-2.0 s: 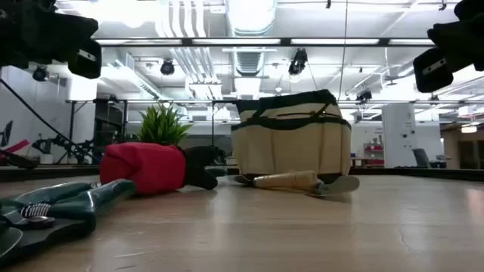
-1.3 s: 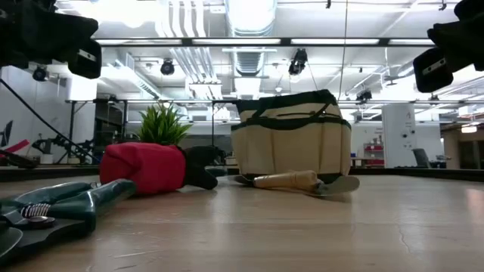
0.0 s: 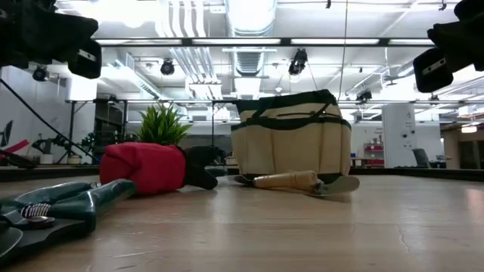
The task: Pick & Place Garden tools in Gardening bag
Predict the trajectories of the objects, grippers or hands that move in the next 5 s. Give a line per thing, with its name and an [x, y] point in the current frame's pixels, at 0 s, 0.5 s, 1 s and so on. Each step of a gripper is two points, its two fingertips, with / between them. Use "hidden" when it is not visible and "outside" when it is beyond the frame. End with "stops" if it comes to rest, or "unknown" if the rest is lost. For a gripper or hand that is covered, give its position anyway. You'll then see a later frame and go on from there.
robot's left gripper: [96, 29]/[95, 28] [96, 29]/[95, 28] [96, 29]/[95, 28] [96, 29]/[95, 28] [96, 29]/[95, 28] [100, 19]/[99, 18] outside [158, 63]/[160, 42] [181, 116]/[190, 101] [165, 166]/[174, 165] [162, 170]/[170, 170]

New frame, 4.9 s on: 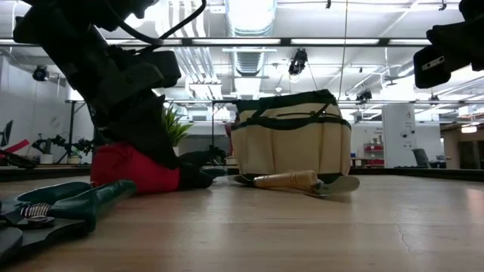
red and black gardening gloves: [150, 168] [149, 168] [156, 168] [181, 142] [205, 117] [229, 94] [248, 80] [267, 66] [277, 74] [286, 88] [287, 84]
robot's left gripper: [162, 170]/[170, 170] [167, 168]/[169, 168] [178, 161]/[179, 161] [193, 149]/[194, 148] [214, 121]/[215, 121] [246, 73]/[247, 72] [274, 41]/[276, 40] [277, 47]/[279, 47] [289, 71]/[290, 72] [290, 76]/[292, 77] [291, 75]/[293, 76]

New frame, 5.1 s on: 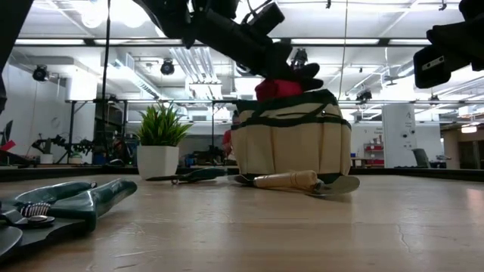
red and black gardening gloves: [288, 85] [287, 88] [282, 93] hidden hidden hidden hidden hidden hidden hidden hidden
robot's left gripper: [292, 75]/[293, 76] [290, 78]/[292, 78] [286, 81]/[289, 82] [285, 78]/[294, 79] [272, 81]/[280, 83] [244, 94]/[254, 95] [171, 119]/[184, 119] [91, 170]/[109, 171] [94, 193]/[113, 192] [100, 193]/[107, 193] [127, 182]/[127, 182]

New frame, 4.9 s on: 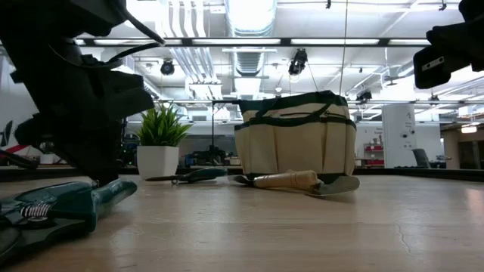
green pruning shears with strap: [54, 215] [54, 212] [60, 210] [119, 178] [178, 163] [204, 132] [210, 108] [217, 84] [241, 82] [249, 83] [249, 85]
robot's left gripper: [117, 188]/[117, 188] [156, 164]/[156, 164] [172, 138]/[172, 138] [216, 65]/[216, 65] [233, 26]/[233, 26] outside outside outside outside outside outside

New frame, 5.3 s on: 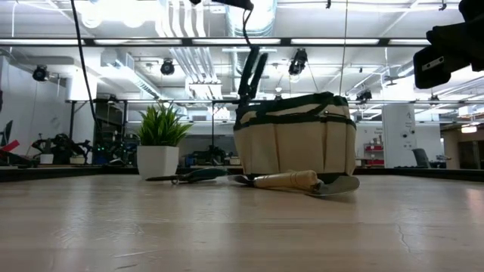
green pruning shears with strap: [249, 88] [228, 89] [228, 103] [227, 100] [226, 89] [230, 95] [233, 103] [240, 105] [242, 107] [237, 112] [237, 112]
beige canvas gardening bag: [295, 138] [295, 138] [294, 138] [292, 138] [284, 136] stops
robot's left gripper: [249, 6]/[249, 6] outside [216, 12]/[216, 12] [231, 8]/[231, 8] outside outside [244, 2]/[244, 2] [256, 1]/[256, 1] [253, 43]/[253, 43] [253, 41]/[255, 40] [264, 25]/[267, 12]

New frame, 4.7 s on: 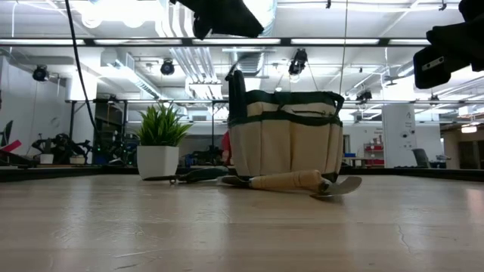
green pruning shears with strap: [237, 112] [237, 112] [237, 112] [238, 112] [239, 116] [234, 118] [232, 119] [232, 119] [232, 119] [236, 117] [254, 111]
beige canvas gardening bag: [285, 138] [285, 138] [285, 138] [286, 138] [287, 138] [285, 138] [284, 138] [284, 138] [284, 138] [282, 137] [270, 136]
green narrow-blade garden snips: [190, 176] [190, 176] [190, 176] [190, 176] [190, 176] [190, 176] [190, 176] [189, 176] [188, 176] [182, 177] [153, 180]
robot's left gripper: [256, 34]/[260, 31] [264, 48]/[267, 39] [266, 83]/[270, 78] [249, 125]/[252, 126] [238, 124]/[242, 127] [220, 132]/[224, 134] [206, 138]/[212, 141] [193, 158]/[205, 166] [189, 173]/[199, 178] [183, 189]/[189, 192] [168, 203]/[171, 206]

